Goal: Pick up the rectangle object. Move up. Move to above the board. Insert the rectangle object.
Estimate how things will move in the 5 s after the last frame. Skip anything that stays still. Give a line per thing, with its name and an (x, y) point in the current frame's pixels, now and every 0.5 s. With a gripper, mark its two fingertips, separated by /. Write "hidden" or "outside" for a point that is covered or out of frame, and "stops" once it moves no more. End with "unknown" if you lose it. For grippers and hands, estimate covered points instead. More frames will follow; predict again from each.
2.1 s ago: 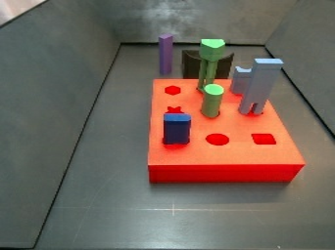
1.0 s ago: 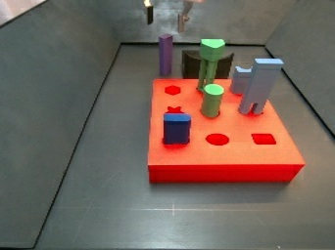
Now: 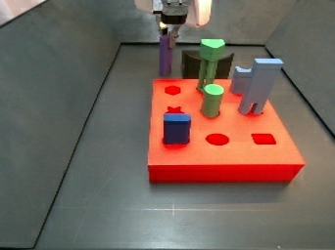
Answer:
purple rectangular peg: (166, 54) (166, 56) (167, 57) (167, 47) (176, 20) (184, 1) (179, 1) (169, 1) (160, 2) (150, 5) (147, 6)
gripper: (175, 48)/(164, 44) (176, 50)/(165, 46) (176, 50)/(165, 46) (177, 38)/(166, 34) (186, 10)/(173, 8) outside outside outside outside outside outside

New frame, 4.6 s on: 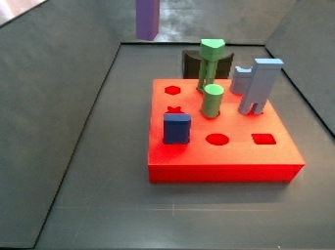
purple rectangular peg: (148, 6) (147, 6) (167, 15) (184, 23) (191, 27) (206, 37) (228, 46) (250, 50) (265, 66) (272, 86) (277, 90)
gripper: outside outside outside outside outside (226, 22)/(213, 13) (249, 35)/(236, 25) (272, 39)/(257, 29) (286, 61)/(273, 49) (295, 82)/(284, 68) (303, 83)/(290, 69)

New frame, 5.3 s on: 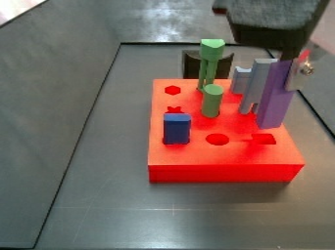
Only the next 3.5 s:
purple rectangular peg: (277, 94) (286, 96) (286, 97) (279, 105) (273, 113) (267, 117) (261, 120) (255, 122)
red peg board: (220, 129) (220, 129) (220, 129) (220, 129) (220, 129) (217, 127) (213, 124) (208, 121)
gripper: (296, 90)/(282, 75) (306, 93)/(291, 77) (305, 94)/(290, 79) (297, 101)/(283, 85) (290, 110)/(277, 94) (288, 114)/(276, 99) (286, 129)/(276, 113) (269, 132)/(261, 115)

